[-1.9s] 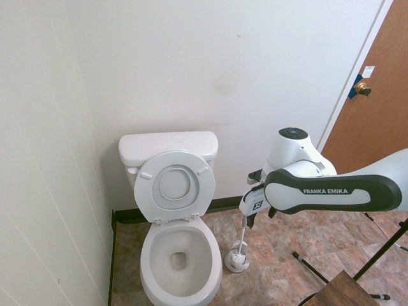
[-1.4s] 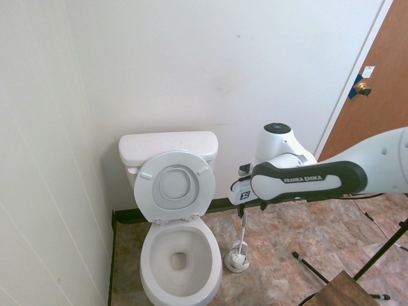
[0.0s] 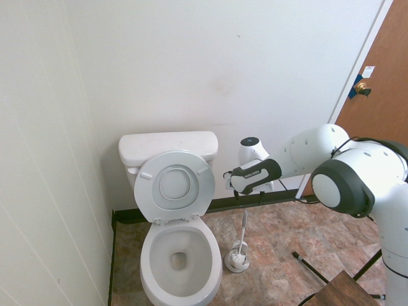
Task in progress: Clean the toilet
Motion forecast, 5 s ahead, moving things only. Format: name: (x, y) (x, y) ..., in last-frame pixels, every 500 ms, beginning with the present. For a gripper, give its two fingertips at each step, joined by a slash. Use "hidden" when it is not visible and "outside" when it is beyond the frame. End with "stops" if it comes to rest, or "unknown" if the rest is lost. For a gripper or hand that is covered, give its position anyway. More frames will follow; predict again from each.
white toilet brush: (240, 245) (240, 245) (240, 245) (240, 245) (240, 245) (240, 245) (240, 245) (241, 245) (245, 243) (255, 233) (254, 224)
robot gripper: (238, 203)/(259, 203) (237, 211)/(256, 213) (235, 214)/(252, 217) (236, 217)/(253, 220) (235, 217)/(252, 220) (238, 219)/(248, 221) (240, 221)/(247, 221) (242, 222)/(246, 222) (247, 219)/(251, 220) (259, 210)/(263, 210) (261, 200)/(265, 200)

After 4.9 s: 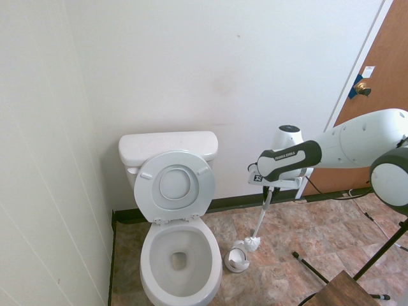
white toilet brush: (258, 226) (243, 218) (223, 214) (197, 225) (181, 239) (175, 241) (169, 243) (175, 252) (185, 263) (191, 258) (194, 242)
robot gripper: (265, 202)/(268, 203) (251, 193)/(256, 193) (233, 188)/(238, 188) (205, 202)/(210, 201) (184, 221)/(189, 220) (175, 224)/(180, 223) (166, 226)/(171, 226) (170, 236)/(176, 235) (179, 247)/(184, 246) (187, 241)/(192, 240) (194, 224)/(199, 223)

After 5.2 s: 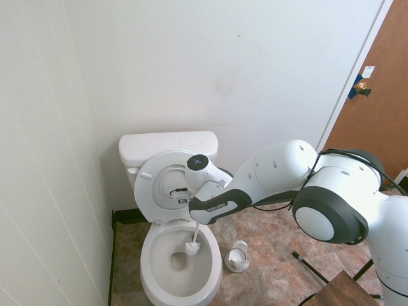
white toilet brush: (195, 235) (185, 236) (176, 243) (182, 241) (200, 224) (220, 207) (245, 201) (256, 208) (254, 221) (250, 233) (246, 242)
robot gripper: (196, 217)/(201, 216) (183, 217)/(188, 216) (173, 223)/(178, 221) (180, 217)/(185, 216) (202, 195)/(208, 193) (225, 175)/(232, 174) (251, 171)/(257, 170) (261, 180)/(266, 179) (257, 195)/(262, 195) (253, 210)/(259, 210) (249, 219)/(254, 219)

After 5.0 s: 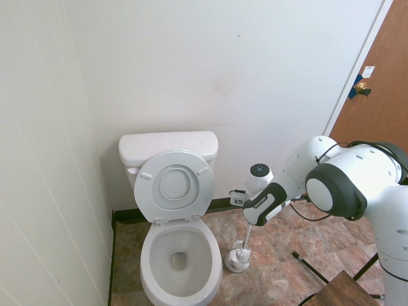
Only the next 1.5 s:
robot gripper: (249, 219)/(254, 219) (246, 222)/(250, 222) (244, 224)/(248, 224) (242, 224)/(247, 224)

